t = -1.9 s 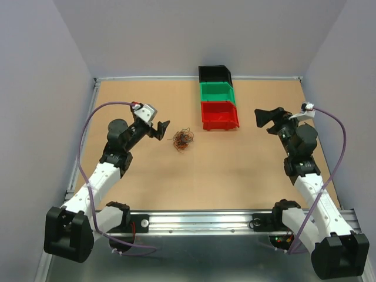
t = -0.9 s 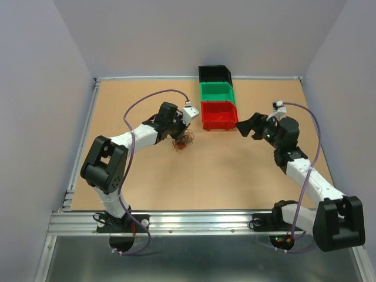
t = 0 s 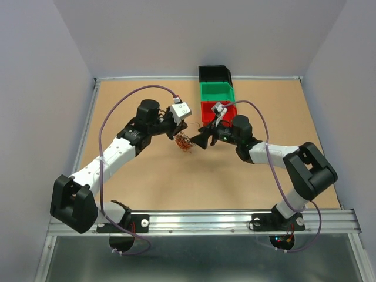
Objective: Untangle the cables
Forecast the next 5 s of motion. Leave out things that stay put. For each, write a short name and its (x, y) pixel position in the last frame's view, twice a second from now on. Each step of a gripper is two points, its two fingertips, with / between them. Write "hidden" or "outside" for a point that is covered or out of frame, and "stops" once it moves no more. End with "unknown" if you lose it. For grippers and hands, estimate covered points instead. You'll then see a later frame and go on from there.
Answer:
tangle of orange and black cables: (184, 140) (182, 128) (168, 129) (177, 124) (162, 133) (157, 135) (155, 136) (158, 139) (148, 136) (156, 140) (145, 143)
thin dark cable: (184, 140) (182, 128) (160, 124) (164, 118) (149, 126) (145, 127) (144, 127) (148, 128) (140, 118) (145, 118) (137, 114)
robot's left gripper: (188, 126)/(188, 126) (185, 116)/(185, 116) (124, 78)/(124, 78) (115, 89)/(115, 89) (80, 91)/(80, 91) (83, 89)/(83, 89) (75, 94)/(75, 94) (121, 86)/(121, 86) (131, 72)/(131, 72) (133, 68)/(133, 68) (132, 68)/(132, 68)
robot's right gripper: (190, 139)/(197, 131) (181, 136)/(181, 136) (193, 128)/(193, 128) (243, 116)/(243, 116) (294, 132)/(294, 132) (303, 139)/(303, 139) (307, 148)/(307, 148) (277, 133)/(281, 135) (198, 137)/(212, 127) (160, 133)/(168, 115) (132, 134)/(138, 119)

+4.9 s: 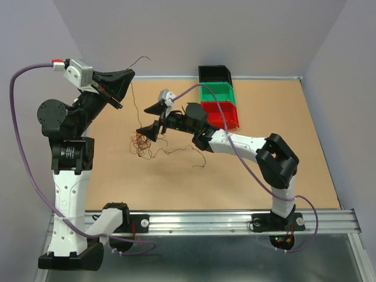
tangle of orange and black cables: (144, 145) (149, 136) (166, 130) (223, 135) (260, 143) (267, 144) stops
thin dark cable: (138, 118) (133, 102) (129, 90) (118, 82) (98, 99) (133, 119) (163, 128) (165, 129) (166, 130) (172, 130) (198, 110)
robot's left gripper: (133, 70)/(133, 70) (117, 36)/(117, 36) (71, 12)/(71, 12) (38, 13)/(38, 13) (50, 34)/(50, 34) (114, 68)/(114, 68) (156, 90)/(156, 90) (160, 94)/(160, 94) (156, 93)/(156, 93) (143, 92)/(143, 92) (153, 95)/(153, 95)
robot's right gripper: (136, 130)/(143, 112) (135, 136)/(137, 131) (164, 144)/(164, 144) (228, 134)/(228, 134) (256, 131)/(262, 135) (235, 132)/(248, 132) (183, 136)/(190, 122) (158, 143)/(164, 129) (157, 134)/(157, 134) (166, 127)/(166, 127) (209, 96)/(209, 96)

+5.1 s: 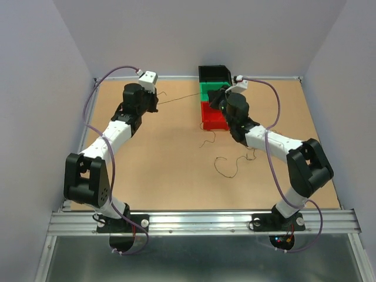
thin dark cable: (203, 106) (201, 97) (212, 99) (219, 109) hidden hidden hidden hidden hidden hidden hidden
red bin: (220, 115) (220, 115) (220, 115) (219, 116) (212, 119) stops
robot's left gripper: (157, 99)/(157, 99) (186, 96)/(186, 96) (201, 105)/(201, 105) (216, 115)/(216, 115) (205, 117)/(205, 117) (202, 114)/(202, 114) (197, 107)/(201, 111) (198, 110)/(205, 116) stops
robot's right gripper: (210, 90)/(210, 90) (217, 61)/(217, 61) (226, 64)/(226, 64) (233, 88)/(233, 88) (226, 102)/(226, 102) (216, 107)/(216, 107) (213, 110)/(213, 110) (214, 113)/(214, 113) (212, 115)/(213, 115) (209, 110)/(216, 109) (212, 109)/(217, 109)

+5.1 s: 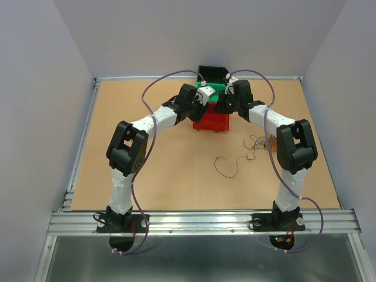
thin dark cable: hidden hidden hidden hidden hidden (206, 118) (202, 120) (197, 120) (193, 120) (180, 130) (180, 133)
red bin: (211, 117) (211, 117) (211, 117) (211, 117) (211, 117) (205, 118) (202, 120) (197, 120) (193, 119) (180, 130) (179, 133)
green bin: (213, 93) (213, 93) (213, 93) (213, 93) (213, 93) (214, 96) (213, 101) (210, 103) (207, 105) (193, 111) (192, 113)
black bin: (214, 75) (214, 75) (214, 75) (214, 75) (214, 76) (223, 80) (224, 83) (225, 86) (225, 89) (207, 93) (204, 95)
robot's left gripper: (196, 111)/(203, 117) (191, 102)/(198, 107) (190, 102)/(198, 107) (189, 106)/(197, 111) (190, 106)/(196, 110) (193, 106)/(193, 106) (184, 114)/(185, 115) (172, 101)/(181, 105) (168, 97)/(177, 101) (166, 97)/(175, 101) (175, 102)/(187, 110)
robot's right gripper: (213, 109)/(216, 109) (213, 116)/(213, 116) (214, 120)/(214, 120) (211, 116)/(211, 116) (210, 118)/(215, 116) (214, 109)/(225, 107) (219, 109)/(233, 108) (209, 116)/(222, 111) (203, 114)/(206, 112) (189, 124)/(191, 121) (200, 110)/(217, 102)

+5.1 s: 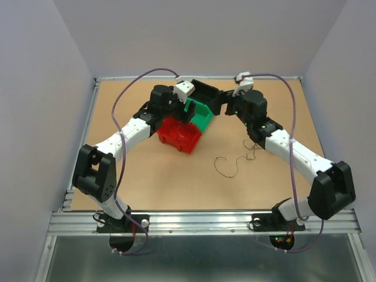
tangle of orange and black cables: (266, 144) (266, 144) (266, 144) (261, 143) (240, 144) (234, 144) (227, 134) (243, 126) (250, 127) (224, 135) (219, 135)
robot's left gripper: (182, 104)/(195, 115) (230, 140)/(238, 156) (238, 158)/(238, 158) (232, 131)/(232, 131) (221, 118)/(221, 118) (216, 111)/(216, 111) (199, 98)/(199, 98) (189, 89)/(189, 89) (193, 88)/(193, 88) (191, 96)/(193, 98) (204, 104)/(214, 118)
robot's right gripper: (214, 100)/(233, 96) (275, 100)/(292, 113) (282, 103)/(299, 116) (259, 108)/(278, 111) (231, 117)/(246, 109) (218, 128)/(225, 120) (232, 107)/(232, 107) (258, 90)/(258, 90) (259, 59)/(259, 59) (236, 100)/(236, 100) (224, 104)/(224, 104)

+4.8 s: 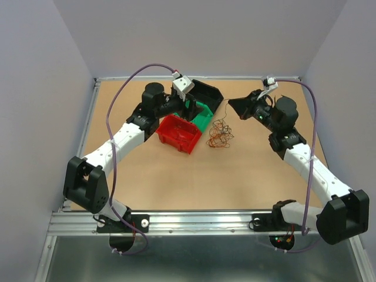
tangle of orange and black cables: (220, 135) (219, 137) (218, 137) (217, 135) (217, 134) (227, 133) (242, 135) stops
robot's left gripper: (194, 97)/(204, 109) (214, 111)/(222, 126) (221, 117)/(221, 117) (220, 111)/(220, 111) (221, 107)/(221, 107) (213, 73)/(213, 73) (192, 61)/(192, 61) (200, 56)/(200, 56) (193, 71)/(193, 71) (182, 97)/(182, 97) (177, 110)/(177, 110)
robot's right gripper: (228, 101)/(228, 101) (222, 106)/(222, 106) (220, 111)/(225, 107) (217, 122)/(222, 117) (210, 122)/(213, 119) (227, 112)/(227, 112) (265, 108)/(275, 116) (261, 107)/(273, 114) (258, 106)/(271, 113) (252, 108)/(264, 111) (218, 127)/(225, 121)

